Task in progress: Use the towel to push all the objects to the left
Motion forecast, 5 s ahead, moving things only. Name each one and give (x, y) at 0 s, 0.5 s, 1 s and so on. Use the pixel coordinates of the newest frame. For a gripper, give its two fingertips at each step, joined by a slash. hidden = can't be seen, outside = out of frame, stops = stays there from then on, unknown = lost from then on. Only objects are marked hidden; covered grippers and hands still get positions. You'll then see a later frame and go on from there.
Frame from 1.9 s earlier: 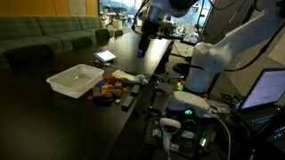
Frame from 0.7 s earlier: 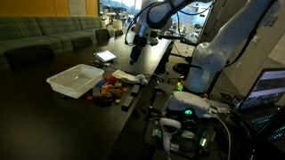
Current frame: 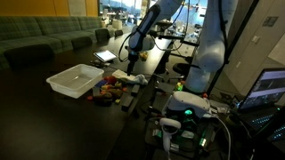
white towel: (130, 77) (130, 77) (131, 77) (132, 77) (134, 77) (137, 77) (142, 80) (145, 82) (143, 87) (138, 96) (133, 108)
brown plush toy: (108, 95) (108, 95) (108, 95) (108, 95) (108, 95) (108, 95) (108, 95) (108, 95) (108, 95) (108, 95) (102, 98)
long grey block: (127, 103) (127, 103) (127, 103) (127, 103) (127, 103) (127, 103) (127, 103) (127, 103) (126, 105) (118, 114) (105, 128)
long grey block: (135, 90) (135, 90) (135, 90) (135, 90) (135, 90) (135, 90) (135, 90) (135, 90) (132, 93) (125, 102) (115, 112)
gripper: (131, 71)/(129, 76) (130, 75)/(128, 80) (130, 76)/(128, 80) (130, 78)/(128, 81) (132, 79)/(131, 80) (138, 79)/(138, 79) (145, 81)/(145, 82) (150, 85)/(149, 86) (149, 91)/(149, 92) (145, 101)/(144, 102) (138, 113)/(138, 113)

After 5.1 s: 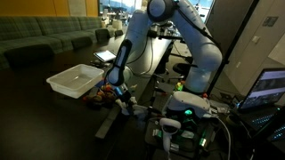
white towel: (132, 109) (125, 125) (122, 125) (124, 108) (129, 86) (131, 74) (127, 74) (126, 78) (127, 79) (129, 79) (131, 81)
red plush ball: hidden hidden hidden hidden (111, 80) (111, 80) (111, 80) (112, 80) (114, 81) (116, 81) (117, 82)
green plush toy: hidden hidden hidden (122, 82) hidden (122, 82) (122, 82) (123, 83) (124, 84) (126, 85) (127, 86)
long grey block: (104, 129) (86, 149) (79, 156) stops
long grey block: (114, 114) (99, 130) (92, 137) stops
gripper: (137, 115)/(137, 115) (127, 130)/(127, 131) (125, 131)/(125, 132) (130, 105)/(130, 106) (132, 80)/(131, 80) (131, 66)/(131, 66) (123, 68)/(122, 68) (122, 81)/(122, 81) (123, 82)/(123, 83) (125, 82)/(124, 83) (129, 82)/(129, 82)

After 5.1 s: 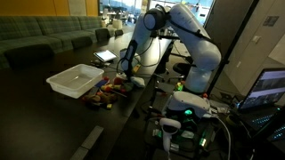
white towel: (132, 81) (135, 86) (128, 93) (121, 100) (112, 108) (101, 118) (104, 110) (109, 101) (120, 88) (125, 80) (122, 79)
brown plush toy: (101, 99) (100, 99) (90, 103) (79, 106) (67, 108) (56, 108) stops
red plush ball: (118, 82) (119, 83) (110, 88) (101, 94) (91, 100) (81, 108) (81, 110) stops
green plush toy: (127, 87) (124, 91) (113, 98) (101, 106) (87, 114) (70, 122) (69, 123) stops
yellow cube: (109, 106) (109, 106) (107, 108) (98, 115) (86, 124) (76, 133) stops
gripper: (131, 83)/(131, 83) (132, 88)/(132, 89) (122, 96)/(122, 96) (114, 104)/(114, 104) (103, 116)/(103, 116) (90, 126)/(90, 127) (88, 120)/(88, 121) (105, 100)/(105, 100) (118, 84)/(118, 85) (123, 75)/(123, 76) (115, 74)/(114, 75)

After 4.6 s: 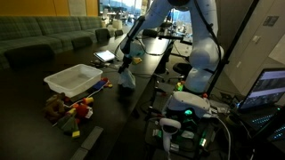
white towel: (126, 79) (121, 79) (118, 81) (116, 82) (114, 84) (109, 90) (100, 100) (92, 108) (94, 105) (96, 103) (107, 97)
brown plush toy: (55, 108) (55, 108) (55, 108) (55, 108) (54, 108) (44, 114) (31, 121) (30, 121) stops
red plush ball: (81, 111) (81, 111) (81, 111) (81, 111) (81, 111) (81, 111) (81, 116) (79, 124) (76, 128) (73, 133) (72, 135)
green plush toy: (68, 124) (68, 124) (68, 124) (68, 124) (68, 124) (68, 124) (66, 129) (61, 140) (57, 144) (54, 148) (52, 151)
yellow cube: (76, 134) (76, 134) (76, 134) (76, 134) (76, 134) (76, 134) (75, 137) (74, 143) (73, 145) (72, 148) (72, 149)
blue block: (99, 84) (99, 84) (97, 86) (95, 89) (92, 91) (80, 98) (67, 103) (61, 104) (62, 104) stops
yellow disc: (110, 86) (110, 86) hidden hidden hidden hidden hidden hidden hidden hidden (90, 126)
gripper: (122, 74)/(122, 74) (113, 75)/(113, 75) (108, 79)/(108, 79) (108, 80)/(107, 81) (104, 88)/(104, 88) (97, 95)/(97, 95) (86, 107)/(86, 107) (73, 122)/(73, 123) (62, 129)/(61, 130) (75, 110)/(75, 111) (105, 94)/(105, 94)

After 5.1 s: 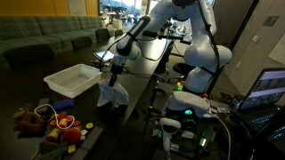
white towel: (113, 94) (123, 85) (121, 80) (117, 80) (114, 79) (113, 78) (112, 78) (113, 79) (114, 80) (115, 84) (116, 90)
gripper: (111, 91)/(110, 91) (120, 81)/(120, 81) (114, 78)/(113, 78) (108, 79)/(108, 80) (108, 77)/(107, 77) (106, 77)/(105, 77) (105, 77)/(105, 78) (105, 78)/(105, 79) (107, 80)/(106, 81) (107, 84)/(107, 85) (108, 91)/(107, 92)

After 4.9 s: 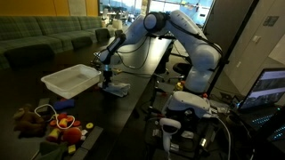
white towel: (116, 89) (113, 94) (111, 97) (116, 96) (119, 92) (115, 91) (109, 91) (105, 92) (99, 98) (90, 104) (80, 110)
brown plush toy: (29, 122) (29, 122) (29, 122) (29, 122) (29, 122) (29, 122) (29, 122) (29, 122) (29, 122) (26, 123) (23, 126)
blue block: (64, 104) (64, 104) (64, 104) (64, 104) (64, 104) (64, 104) (64, 104) (64, 104) (64, 104) (55, 108) (45, 111)
gripper: (107, 90)/(107, 91) (105, 96)/(105, 97) (100, 100)/(100, 100) (108, 97)/(107, 98) (112, 92)/(112, 92) (106, 92)/(105, 92) (100, 91)/(99, 92) (96, 93)/(96, 93) (89, 101)/(88, 101) (79, 109)/(78, 109) (65, 116)/(64, 116)

